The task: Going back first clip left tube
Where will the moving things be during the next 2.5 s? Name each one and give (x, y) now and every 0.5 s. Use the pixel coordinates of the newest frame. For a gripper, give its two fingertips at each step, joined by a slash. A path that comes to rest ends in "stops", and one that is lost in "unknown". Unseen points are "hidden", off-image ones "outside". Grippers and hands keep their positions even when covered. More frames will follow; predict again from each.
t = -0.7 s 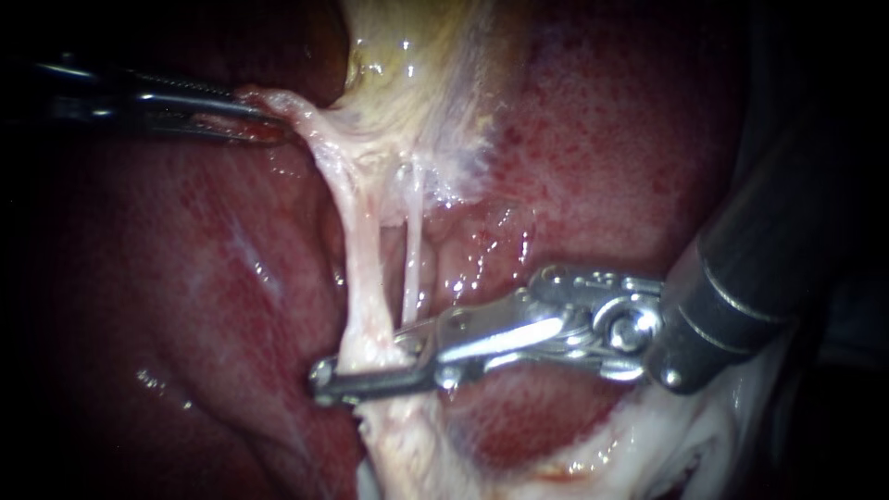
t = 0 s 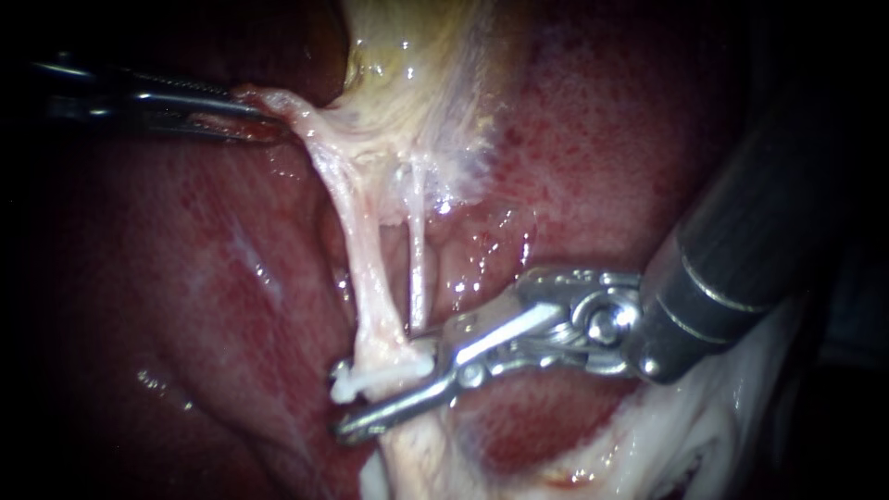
thick pale tissue tube: (372, 285) (373, 282) (369, 281) (372, 282) (385, 285) (397, 288)
left gripper: (289, 115)/(286, 136) (288, 116)/(285, 137) (282, 118)/(279, 139) (284, 124)/(281, 145) (306, 135)/(301, 156) (328, 146)/(322, 167)
right gripper: (335, 371)/(340, 435) (354, 340)/(343, 403) (386, 298)/(368, 371) (428, 279)/(428, 362) (480, 260)/(483, 349) (533, 241)/(538, 335)

